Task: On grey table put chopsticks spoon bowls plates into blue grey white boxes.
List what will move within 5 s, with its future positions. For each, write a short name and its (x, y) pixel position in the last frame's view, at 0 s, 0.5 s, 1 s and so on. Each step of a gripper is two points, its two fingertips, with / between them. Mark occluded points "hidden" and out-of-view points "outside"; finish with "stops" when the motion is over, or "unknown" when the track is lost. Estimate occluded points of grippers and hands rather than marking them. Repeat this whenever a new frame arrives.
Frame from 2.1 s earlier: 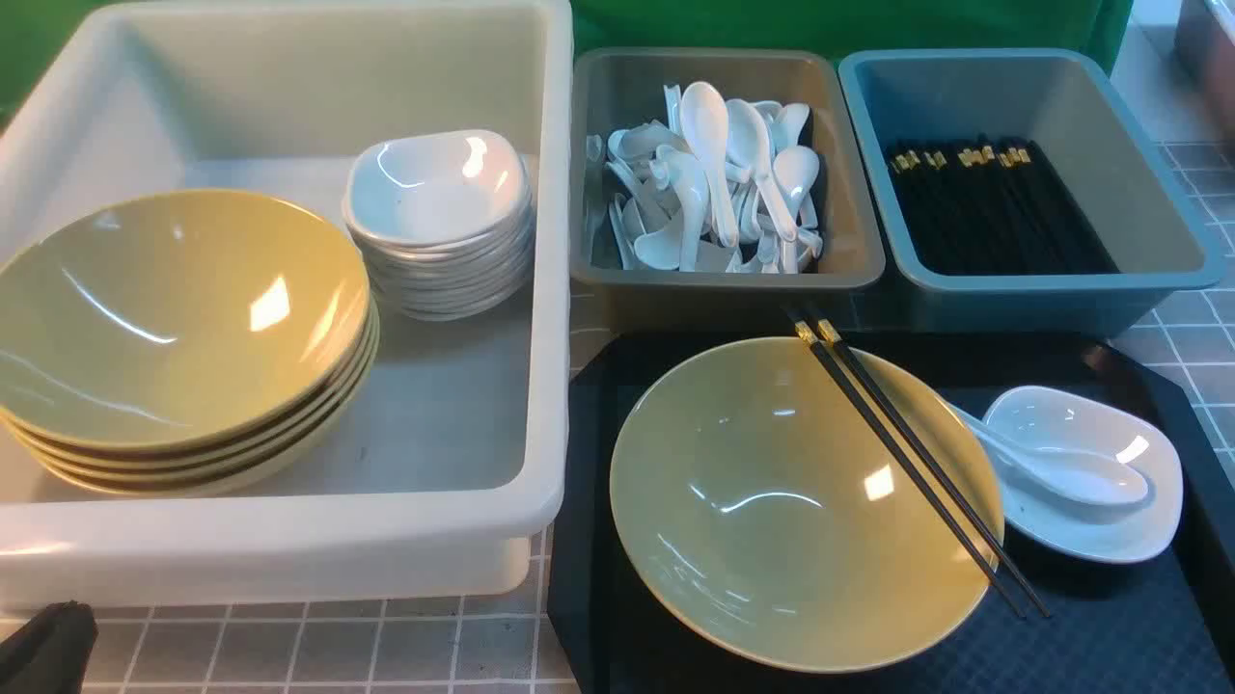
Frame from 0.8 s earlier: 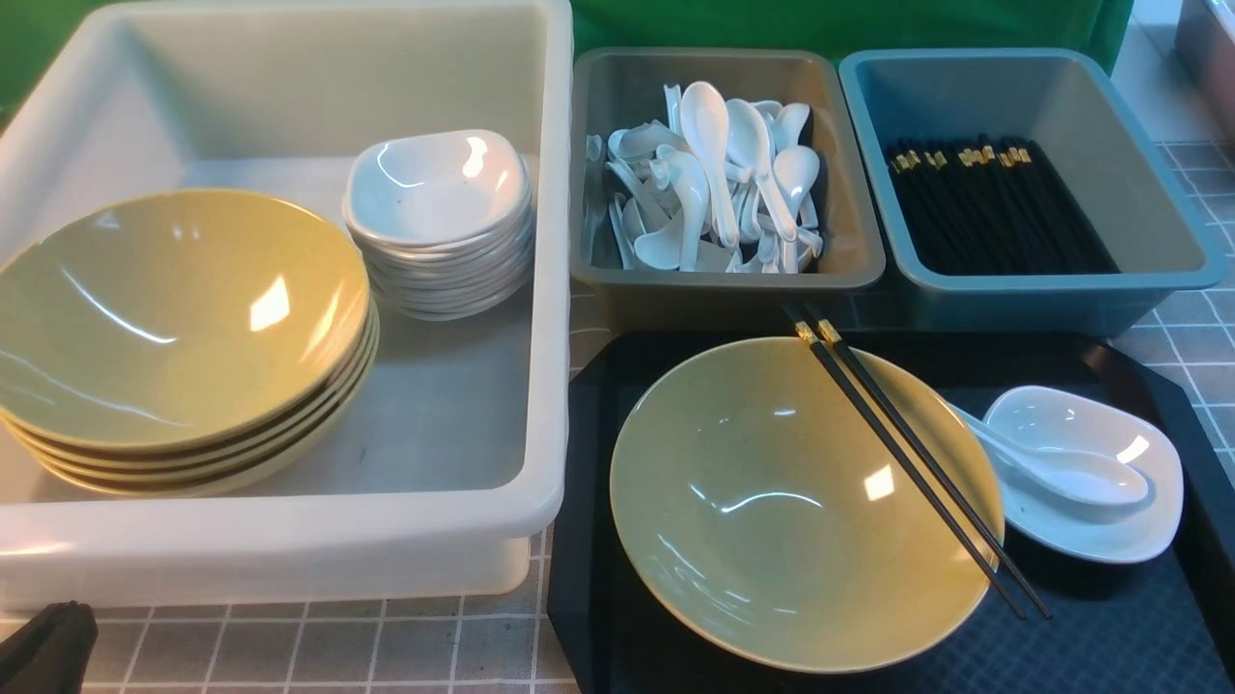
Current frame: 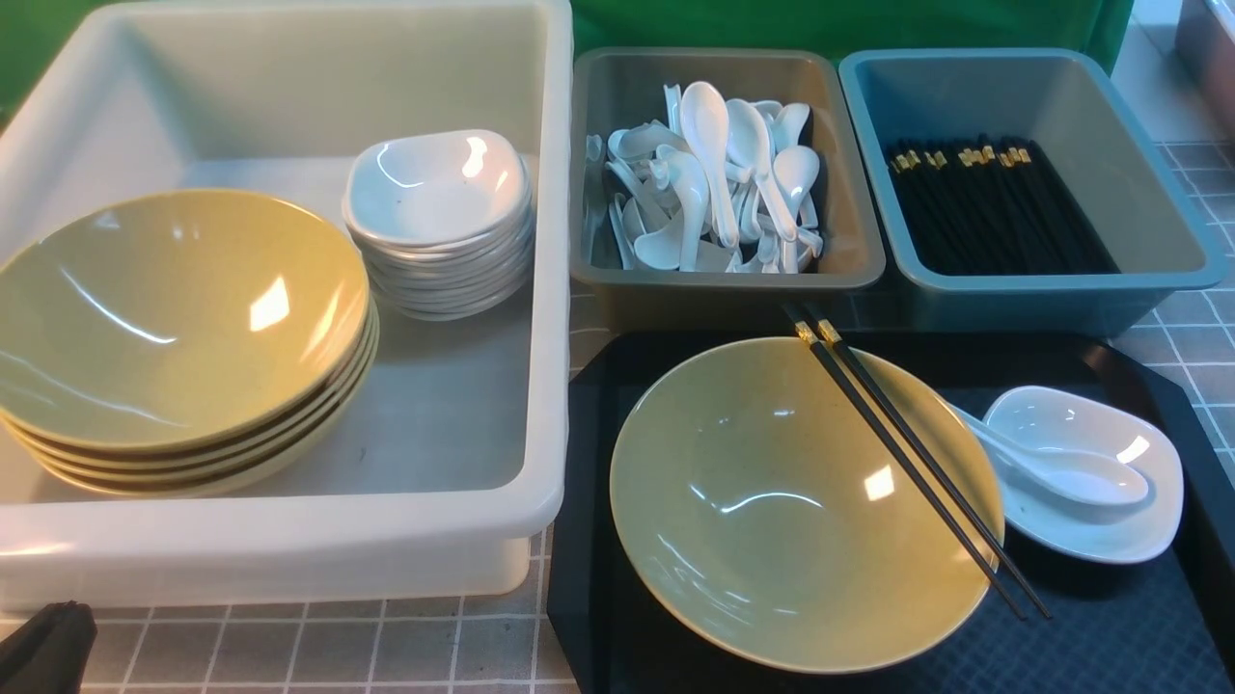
pair of black chopsticks: (919, 463) (919, 463) (919, 463) (919, 463) (919, 463) (919, 463) (919, 461) (919, 460) (922, 419) (941, 281) (959, 126)
robot's left gripper: (79, 625)/(79, 625) (136, 600)/(136, 600) (187, 580)/(187, 580) (60, 550)/(61, 550) (256, 473)/(256, 473) (328, 408)/(328, 408) (337, 498)/(337, 498) (340, 500)/(340, 500) (357, 491)/(358, 491) (533, 306)/(534, 306) (664, 230)/(664, 230)
robot's right gripper: outside outside outside outside (1128, 448)/(1128, 448) (915, 375)/(925, 364) (850, 419)/(919, 362) (831, 442)/(884, 402) (854, 430)/(867, 421) (860, 222)/(875, 213) (893, 50)/(908, 46)

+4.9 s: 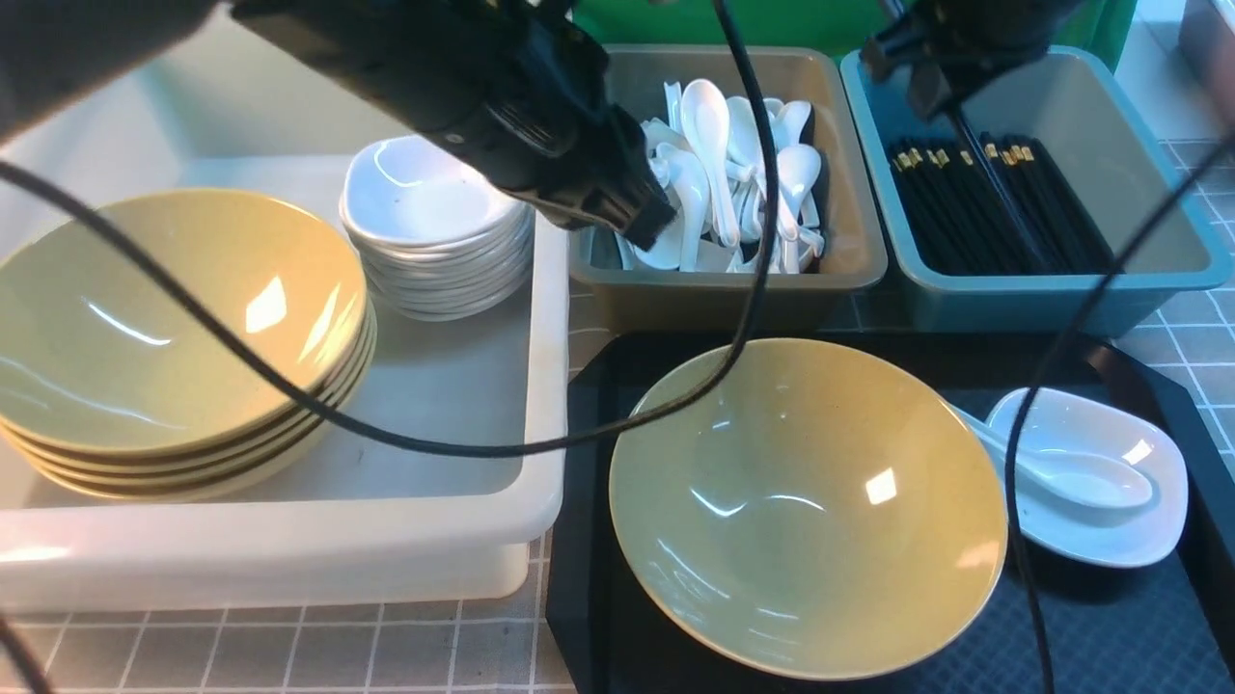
pair of black chopsticks: (965, 135) (959, 150) (972, 202) stops
white soup spoon: (1057, 465) (1057, 465) (1057, 465) (1057, 465) (1057, 465) (1046, 462) (1068, 365) (884, 160) (765, 144) (748, 186) (745, 181)
large yellow bowl: (807, 509) (807, 509) (807, 509) (807, 509) (807, 509) (807, 509) (807, 509) (807, 509) (807, 509) (807, 509) (783, 462)
robot's left gripper: (651, 210)/(651, 210) (682, 263)/(682, 263) (636, 226)/(636, 227) (564, 380)/(564, 380) (624, 383)/(624, 383) (634, 388)/(634, 389) (642, 375)/(642, 375) (542, 146)/(542, 146) (603, 242)/(616, 257) (682, 316)/(734, 378) (703, 392)/(725, 417)
robot's right gripper: (899, 62)/(914, 56) (925, 110)/(938, 108) (911, 81)/(970, 74) (1069, 260)/(1116, 213) (1016, 451)/(1038, 412) (989, 444)/(1007, 411) (1059, 377)/(1078, 350) outside (713, 54)/(782, 32) (945, 36)/(976, 18) (1045, 92)/(1068, 76)

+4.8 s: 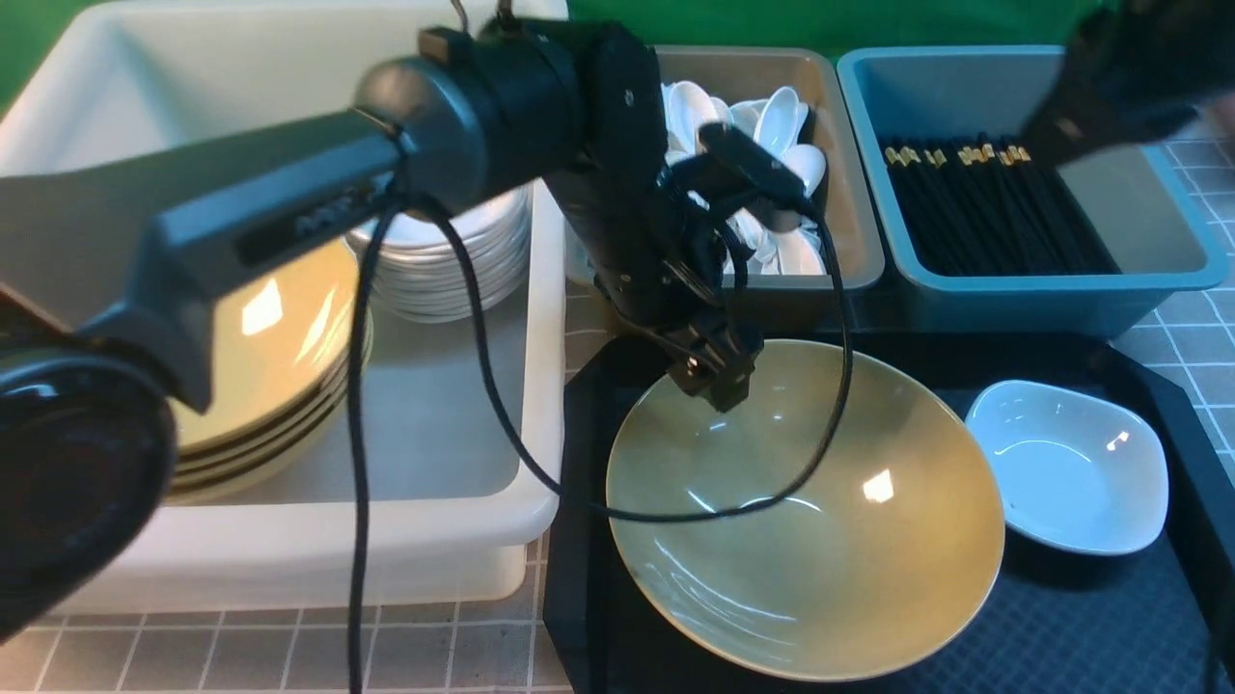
large yellow bowl: (807, 509) (748, 392) (689, 276) (162, 230) (158, 291) (166, 303) stops
small white dish: (1065, 465) (1065, 465) (1065, 465) (1065, 465) (1065, 465) (1065, 465) (1065, 465) (1065, 465) (1067, 466) (1047, 456) (826, 127)
robot's left gripper: (692, 358)/(736, 410) (733, 416)/(736, 419) (306, 66)/(308, 67) outside outside/(42, 317) (17, 146)/(121, 153) (622, 320)/(691, 364) (921, 420)/(988, 468) (979, 444)/(1041, 478) (979, 384)/(981, 385) outside
robot's right gripper: (1036, 93)/(1059, 77) (1032, 90)/(1048, 79) (780, 96)/(781, 94) (599, 178)/(600, 176) (597, 179)/(597, 177) (639, 154)/(640, 152) (1083, 261)/(1085, 259) outside outside outside (814, 151)/(817, 147)

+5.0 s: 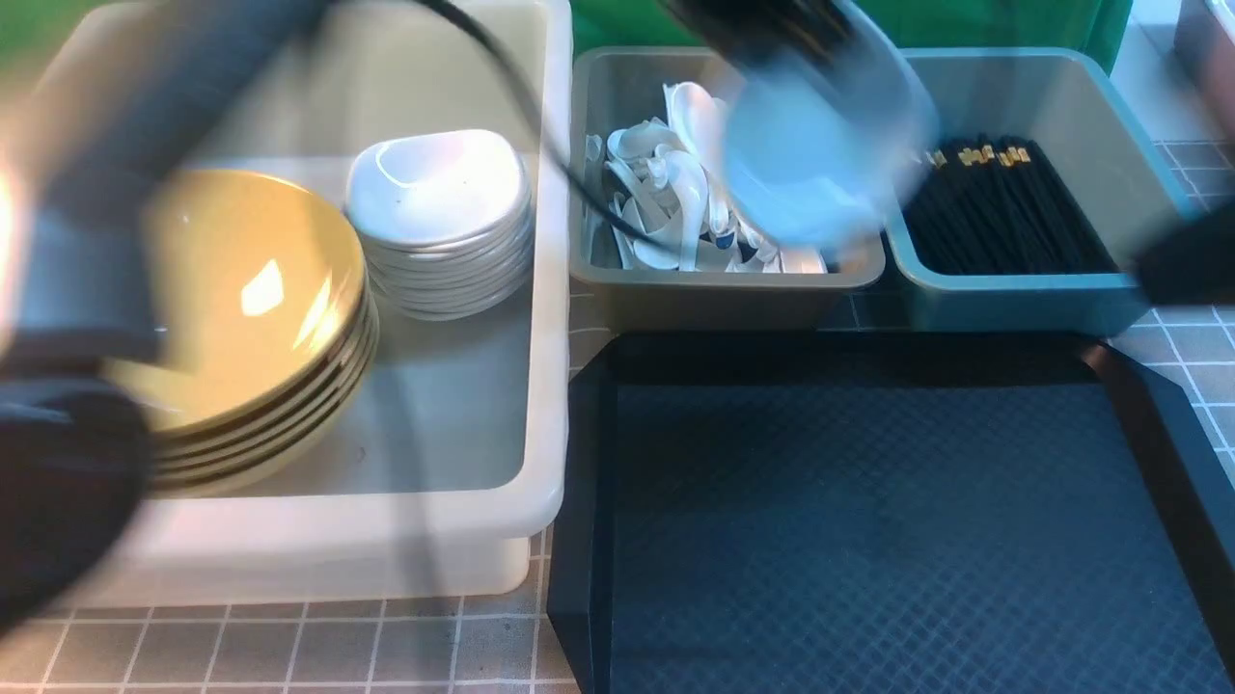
small white dish: (826, 127) (378, 75) (420, 147) (432, 185) stops
robot's left gripper: outside (367, 88)/(369, 89) (365, 135)/(414, 147) outside (30, 136)/(30, 136) outside (26, 532)/(26, 532) stops
robot's right gripper: (814, 151)/(817, 147) (609, 60)/(612, 55) (670, 50)/(674, 45) outside outside (1233, 207)/outside (1220, 328)/(1233, 309) (1217, 337)/(1233, 316) outside outside outside

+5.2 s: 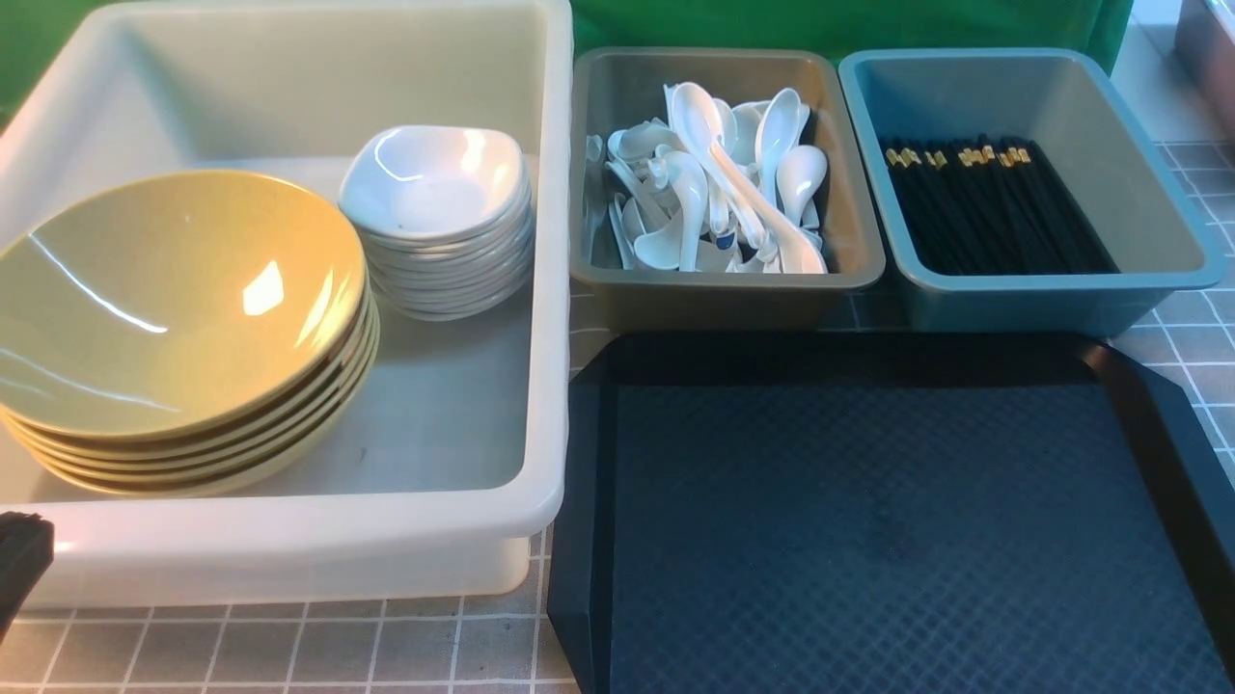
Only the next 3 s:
robot's left gripper: (31, 540)/(31, 540) (33, 540)/(33, 540) (38, 557)/(38, 557) (90, 620)/(90, 620) stops

